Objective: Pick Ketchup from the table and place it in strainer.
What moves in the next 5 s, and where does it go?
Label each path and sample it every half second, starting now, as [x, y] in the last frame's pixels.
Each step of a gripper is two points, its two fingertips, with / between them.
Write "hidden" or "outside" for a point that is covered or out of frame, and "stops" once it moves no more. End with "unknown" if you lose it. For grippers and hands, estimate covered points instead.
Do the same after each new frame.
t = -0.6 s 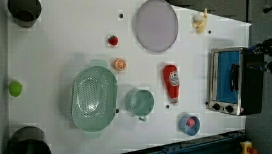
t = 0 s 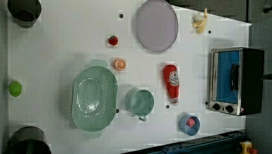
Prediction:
red plush ketchup bottle: [172, 83] [172, 83] [172, 83] [172, 83] [172, 83] [172, 83] [179, 81] [200, 75] [186, 78] [134, 92] [98, 97]
robot gripper: [263, 77]/[271, 78] [233, 78]/[246, 79] [203, 80]/[219, 80] [181, 82]/[200, 81] [170, 84]/[187, 83] [164, 86]/[178, 84] [171, 84]/[183, 83] [189, 79]/[204, 80] [173, 83]/[188, 85] [121, 98]/[135, 99] [87, 100]/[101, 101]

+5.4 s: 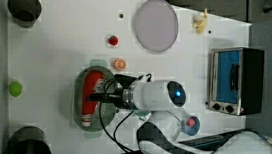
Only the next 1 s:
robot gripper: [86, 98]/[99, 98] [135, 95]/[156, 99] [187, 80]/[207, 92]

